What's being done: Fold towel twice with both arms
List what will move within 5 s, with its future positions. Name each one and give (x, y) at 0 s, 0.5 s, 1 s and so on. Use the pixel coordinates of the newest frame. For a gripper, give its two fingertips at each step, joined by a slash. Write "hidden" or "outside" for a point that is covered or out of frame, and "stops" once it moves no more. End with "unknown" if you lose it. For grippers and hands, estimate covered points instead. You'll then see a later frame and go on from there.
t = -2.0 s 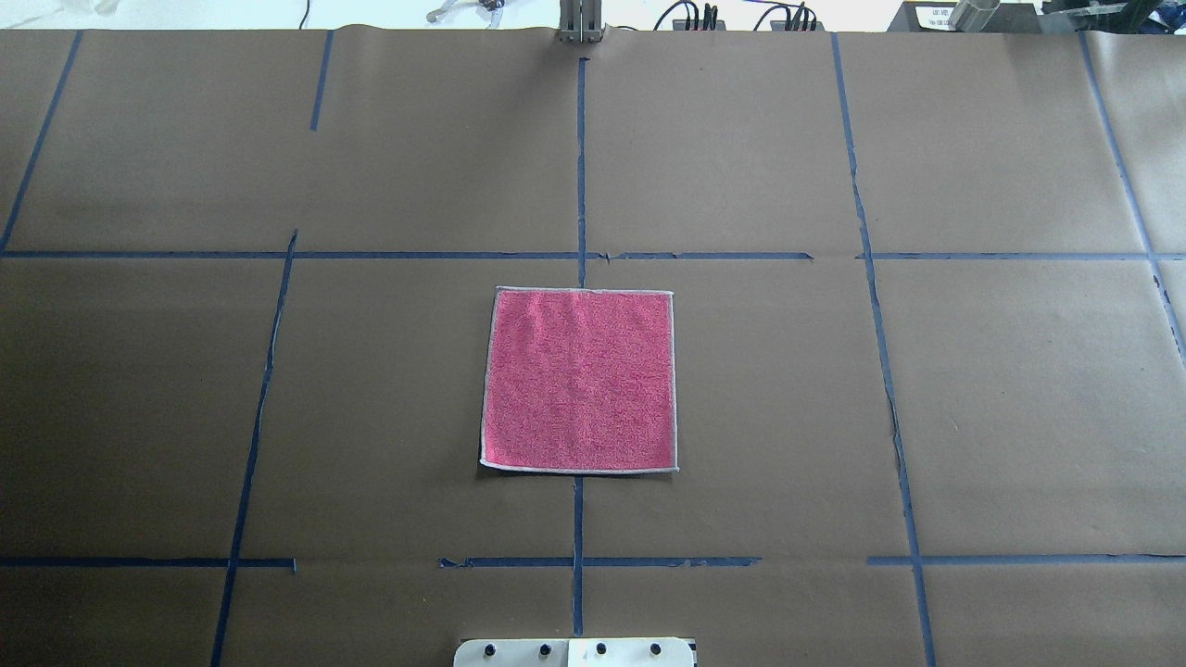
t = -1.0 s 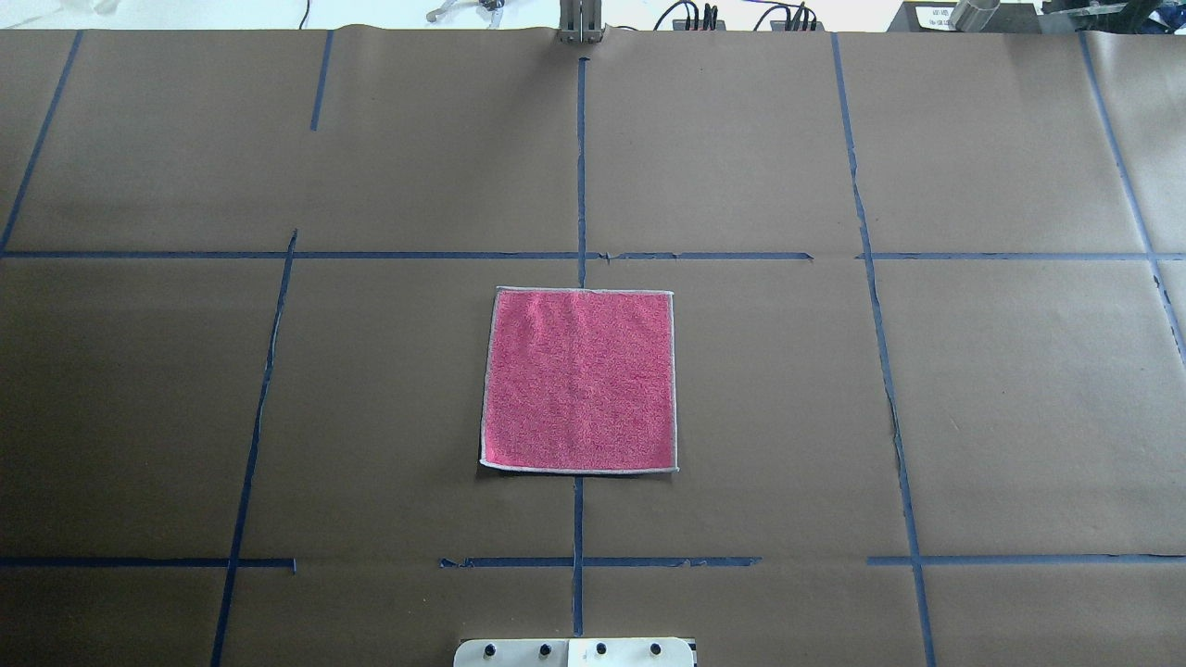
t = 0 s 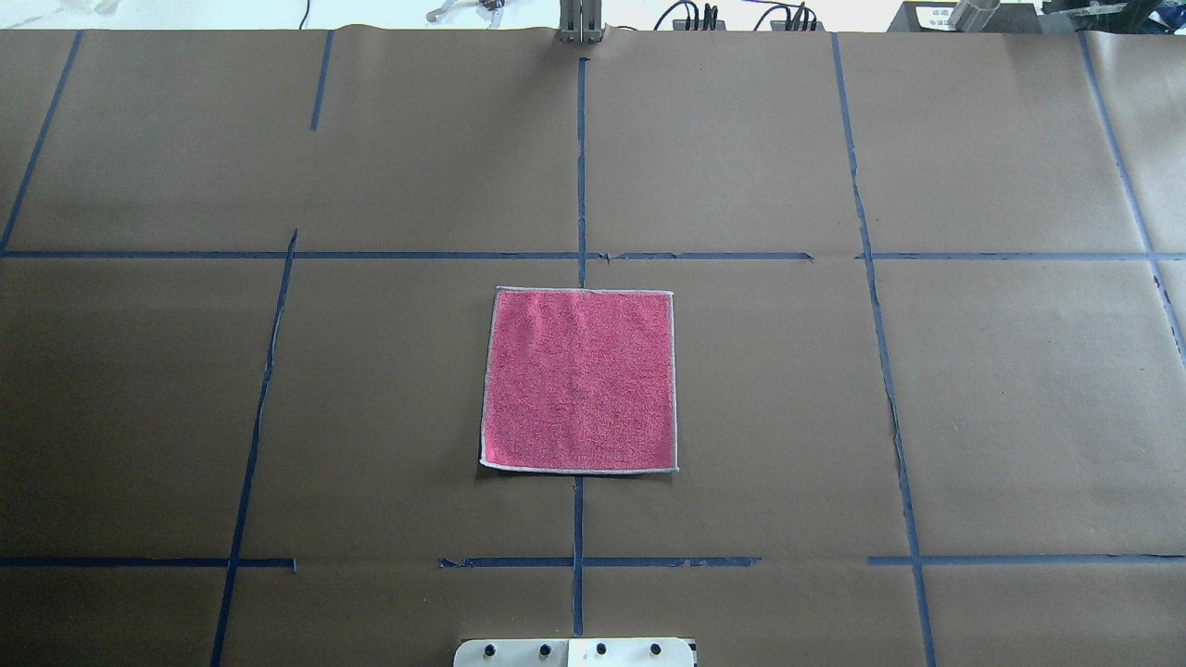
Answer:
robot's left gripper: outside outside outside (106, 308)/(175, 299) (275, 344)/(345, 323) (375, 392)/(443, 365) (393, 406)/(460, 378) (403, 409)/(470, 380) (402, 408)/(469, 378) (402, 407)/(469, 378) (412, 424)/(477, 391)
robot's right gripper: outside outside (1033, 337)/(1103, 346) (879, 350)/(949, 372) (748, 398)/(814, 428) (663, 445)/(725, 482) (649, 450)/(705, 488) (652, 451)/(699, 485) (654, 453)/(695, 483) (670, 463)/(673, 465) (668, 453)/(668, 453)

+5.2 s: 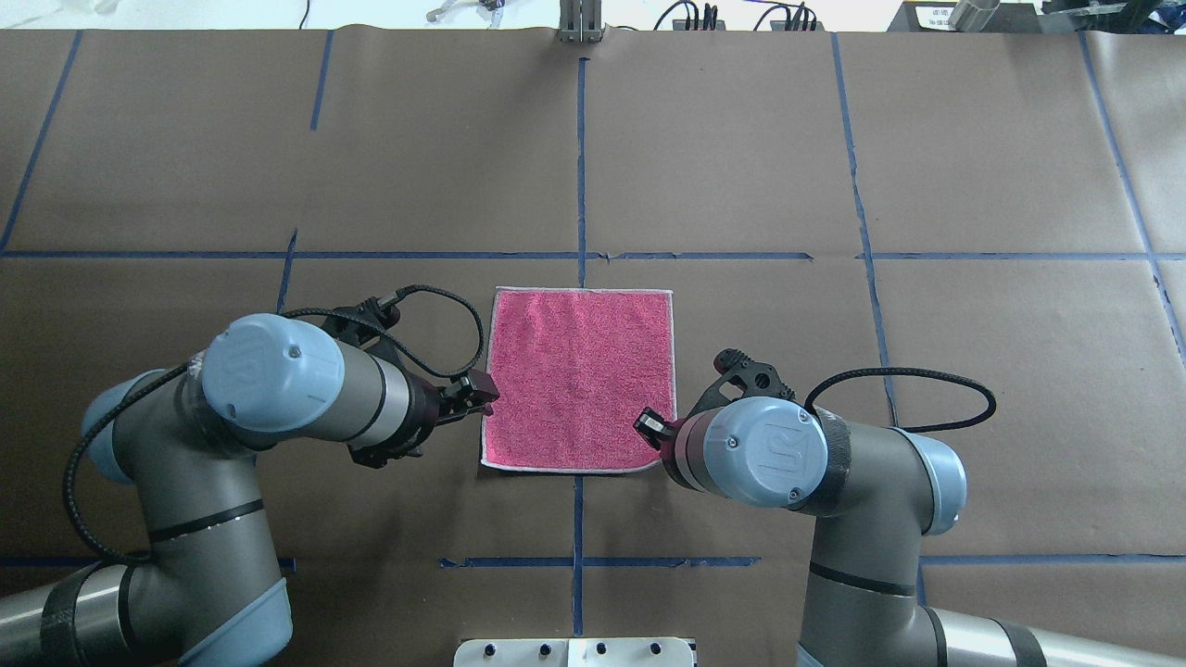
robot's left gripper: (420, 448)/(485, 411) (440, 505)/(501, 470) (455, 493)/(510, 463) (459, 482)/(503, 458) (461, 480)/(501, 458) (471, 475)/(496, 462) (484, 469)/(486, 468) (492, 466)/(493, 466) (499, 465)/(500, 465) (500, 454)/(501, 454) (515, 382)/(515, 382)
robot's right gripper: (668, 452)/(668, 453) (671, 453)/(671, 453) (672, 453)/(672, 453) (673, 453)/(673, 453) (674, 453)/(674, 453) (675, 453)/(675, 453) (675, 453)/(675, 453) (676, 451)/(676, 452) (678, 468)/(678, 469) (683, 467)/(684, 467) (702, 416)/(702, 417)

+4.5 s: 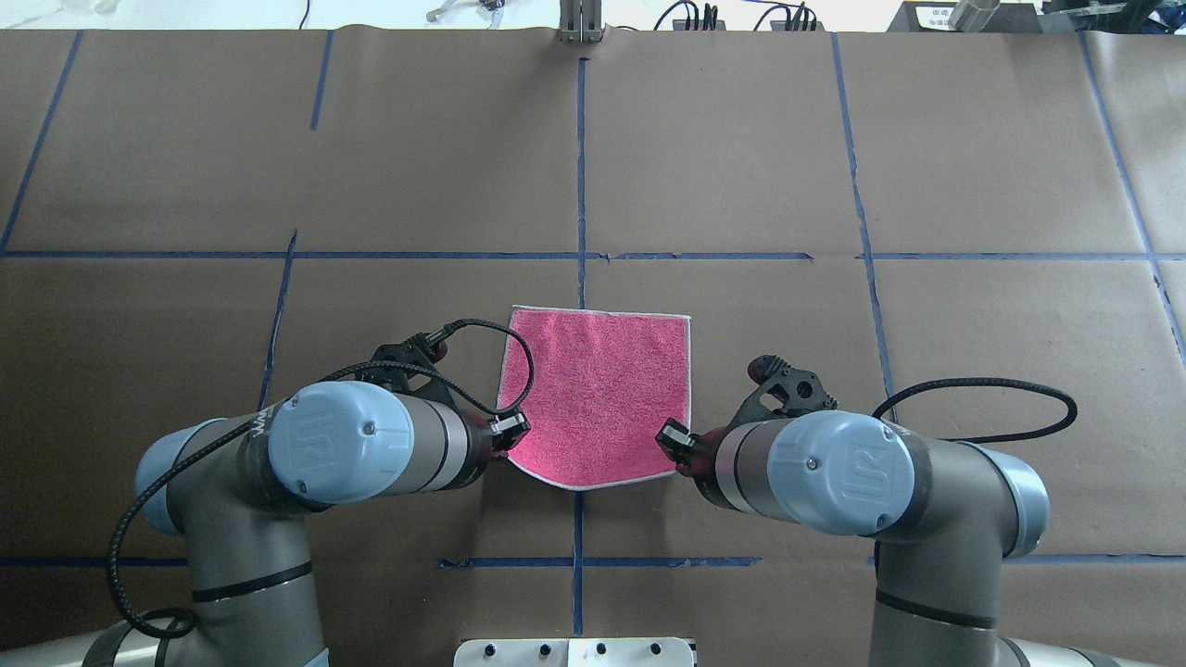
pink and grey towel: (597, 396) (601, 380) (605, 363) (604, 352) (605, 345) stops
robot's left gripper: (500, 451)/(501, 451) (515, 378)/(516, 378) (512, 335)/(513, 334) (509, 327)/(510, 326) (510, 323)/(510, 323) (501, 320)/(522, 305) (496, 335)/(540, 301) (500, 395)/(540, 352) (495, 408)/(533, 364) (500, 405)/(531, 370) (517, 392)/(523, 385)
robot's right gripper: (684, 464)/(684, 465) (703, 414)/(703, 414) (705, 362)/(705, 362) (693, 315)/(693, 315) (686, 293)/(686, 293) (675, 285)/(687, 296) (671, 268)/(721, 314) (721, 256)/(777, 308) (736, 256)/(792, 309) stops

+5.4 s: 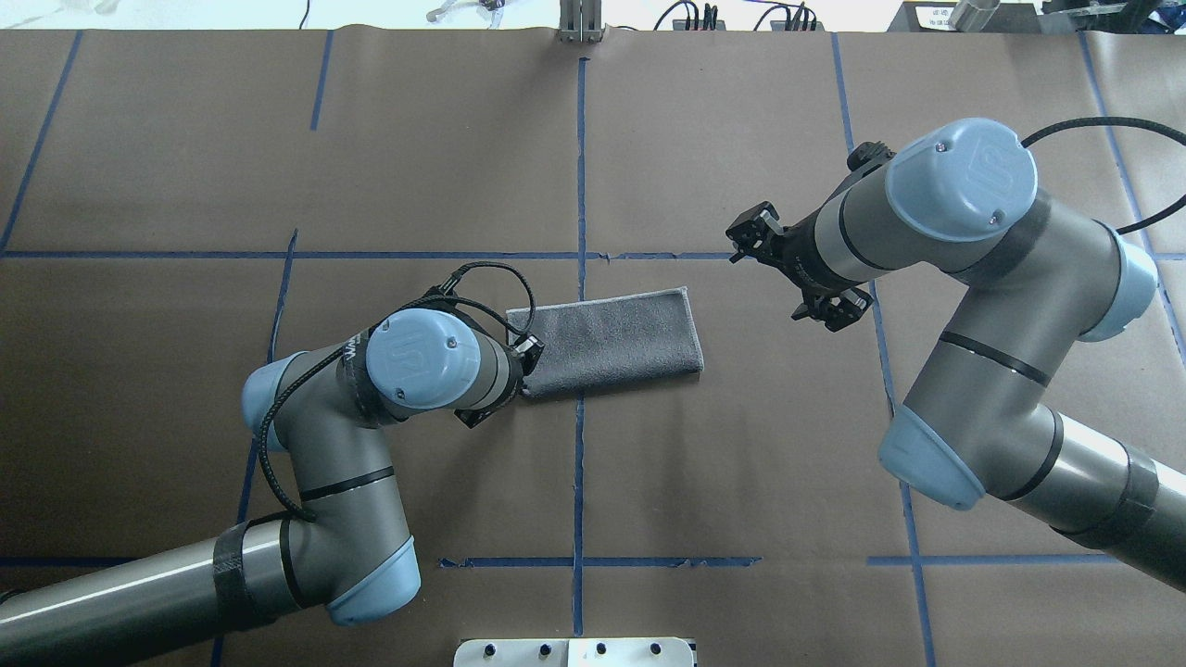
pink and grey towel: (606, 341) (591, 337) (582, 332) (598, 337) (606, 338) (615, 339) stops
robot's left gripper: (517, 386)/(517, 385) (497, 345)/(497, 345) (492, 301)/(492, 301) (558, 347)/(559, 347) (612, 352)/(613, 352) (660, 342)/(669, 338) (633, 358)/(692, 334) (580, 371)/(647, 348) (466, 342)/(532, 330) (271, 297)/(333, 301) (34, 250)/(95, 271)
robot's right gripper: (738, 258)/(794, 310) (737, 258)/(794, 309) (737, 257)/(793, 309) (738, 255)/(795, 308) (740, 255)/(796, 307) (741, 255)/(797, 307) (751, 243)/(808, 298) (798, 222)/(856, 278) (885, 236)/(953, 278) (991, 262)/(1067, 283) (1130, 280)/outside

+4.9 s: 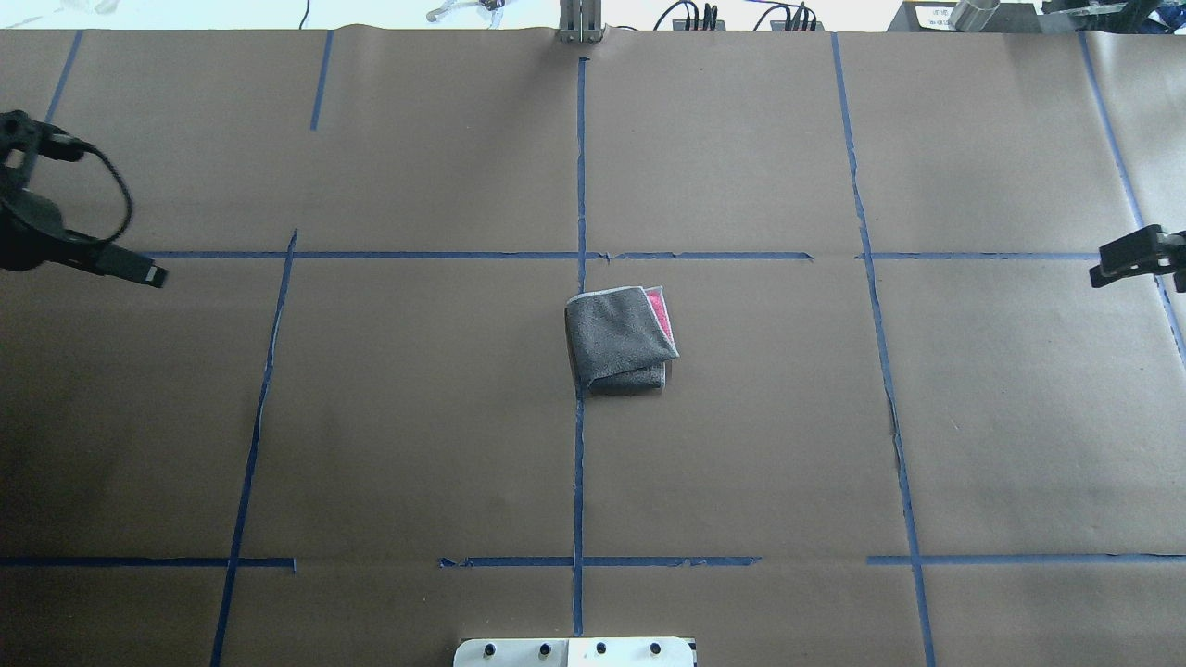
robot's left gripper: (102, 264)/(163, 281) outside outside outside outside outside outside outside outside outside outside
robot's right gripper: (1094, 278)/(1172, 283) outside outside outside outside outside outside outside outside outside outside

